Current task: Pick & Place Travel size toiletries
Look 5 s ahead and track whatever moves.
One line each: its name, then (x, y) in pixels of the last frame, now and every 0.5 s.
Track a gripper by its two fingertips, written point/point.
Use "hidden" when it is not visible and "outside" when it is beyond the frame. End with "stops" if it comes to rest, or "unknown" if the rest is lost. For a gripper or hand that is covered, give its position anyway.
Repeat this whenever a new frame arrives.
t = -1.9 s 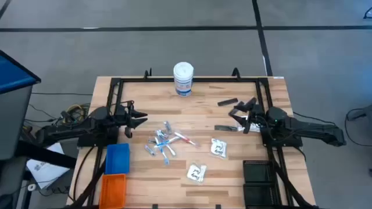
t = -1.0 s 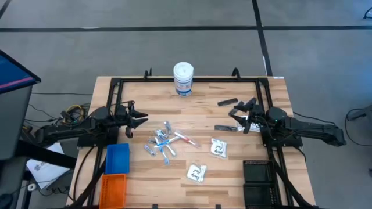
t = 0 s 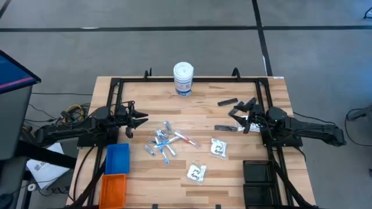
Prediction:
robot's left gripper: (149, 115)/(149, 119) (149, 115)/(149, 119) (149, 115)/(149, 119) (149, 115)/(149, 119) (149, 115)/(148, 119) (146, 110)/(146, 114) (140, 99)/(140, 104) (153, 99)/(153, 104) (154, 105)/(153, 110) (139, 101)/(138, 107) (139, 104)/(137, 109)
robot's right gripper: (231, 115)/(234, 107) (231, 115)/(234, 107) (231, 115)/(234, 107) (231, 115)/(234, 107) (231, 115)/(234, 107) (231, 115)/(234, 107) (231, 115)/(234, 107) (231, 115)/(234, 107) (231, 115)/(234, 107) (231, 114)/(234, 106) (244, 106)/(242, 99)

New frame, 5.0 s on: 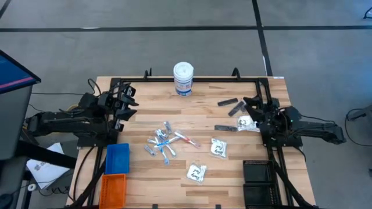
robot's left gripper: (139, 104)/(137, 109) (138, 108)/(136, 113) (139, 108)/(137, 113) (140, 108)/(138, 113) (139, 110)/(137, 115) (139, 110)/(136, 115) (138, 111)/(136, 116) (136, 111)/(134, 116) (134, 111)/(131, 116) stops
robot's right gripper: (244, 106)/(242, 99) (231, 119)/(230, 112) (220, 159)/(218, 149) (221, 160)/(221, 150) (217, 160)/(218, 150) (216, 158)/(217, 150) (223, 146)/(223, 145) (234, 146)/(234, 146) (261, 171)/(261, 171) stops

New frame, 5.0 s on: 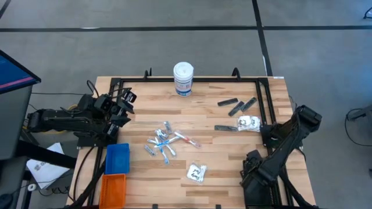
robot's right gripper: (261, 170)/(261, 170) (263, 170)/(263, 170) (261, 171)/(263, 170) (259, 173)/(264, 171) (257, 173)/(264, 170) (260, 173)/(261, 173) (261, 174)/(261, 174) (266, 176)/(266, 176) (268, 165)/(268, 165) (240, 152)/(240, 152) (232, 143)/(236, 136)

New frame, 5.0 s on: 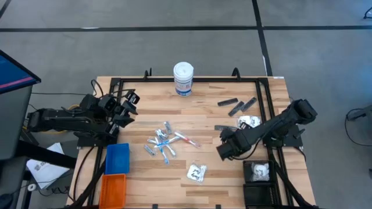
wrapped black comb: (226, 128) hidden hidden (226, 128) (226, 128) (223, 129) (220, 131) (218, 134) (215, 136) (211, 141) (208, 146)
robot's left gripper: (138, 114)/(135, 119) (140, 114)/(137, 119) (140, 114)/(137, 119) (140, 114)/(137, 119) (140, 114)/(137, 119) (140, 114)/(137, 119) (140, 114)/(137, 119) (140, 114)/(137, 119) (147, 116)/(144, 120) (182, 131)/(180, 135) (188, 140)/(186, 144)
robot's right gripper: (232, 143)/(236, 136) (227, 138)/(231, 128) (229, 134)/(232, 125) (228, 134)/(231, 125) (228, 131)/(230, 127) (225, 132)/(226, 130) (225, 132)/(225, 132) (223, 134)/(223, 134) (218, 138)/(218, 138) (219, 139)/(219, 139) (210, 147)/(210, 147)

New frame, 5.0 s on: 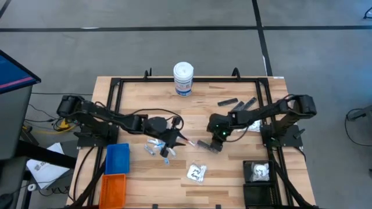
wrapped pink toothbrush: (187, 139) (188, 139) (189, 139) (189, 139) (189, 139) (189, 139) (189, 139) (189, 139) (189, 138) (186, 134) (182, 128)
robot's left gripper: (188, 140)/(186, 144) (185, 142)/(183, 146) (185, 141)/(183, 146) (185, 144)/(183, 148) (196, 153)/(194, 157) (199, 147)/(196, 154) (200, 150)/(197, 156) (206, 146)/(203, 151) (205, 144)/(203, 150) (206, 146)/(203, 152) (206, 147)/(205, 150)
robot's right gripper: (210, 147)/(210, 147) (213, 148)/(213, 147) (211, 163)/(211, 161) (213, 157)/(213, 157) (215, 157)/(215, 157) (215, 155)/(215, 155) stops

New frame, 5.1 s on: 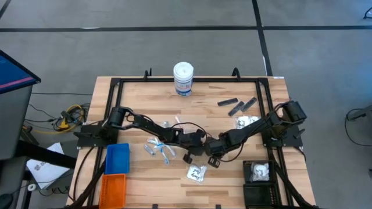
wrapped black comb: hidden (200, 150) (180, 146) (170, 143) (169, 142) (169, 139) (172, 135) (174, 134) (175, 134) (192, 137) (220, 142)
robot's left gripper: (205, 148)/(204, 149) (196, 147)/(196, 147) (179, 144)/(179, 144) (172, 141)/(172, 141) (171, 141)/(171, 141) (171, 138)/(171, 138) (176, 134)/(176, 135) (177, 133)/(177, 133) (177, 134)/(177, 135) (174, 121)/(175, 130) (164, 115)/(165, 126)
robot's right gripper: (213, 152)/(213, 152) (208, 141)/(210, 135) (194, 143)/(194, 133) (181, 142)/(181, 132) (175, 144)/(175, 133) (175, 141)/(175, 130) (174, 136)/(175, 126) (174, 137)/(175, 129) (175, 134)/(175, 133) (185, 131)/(185, 130) (234, 156)/(234, 156)

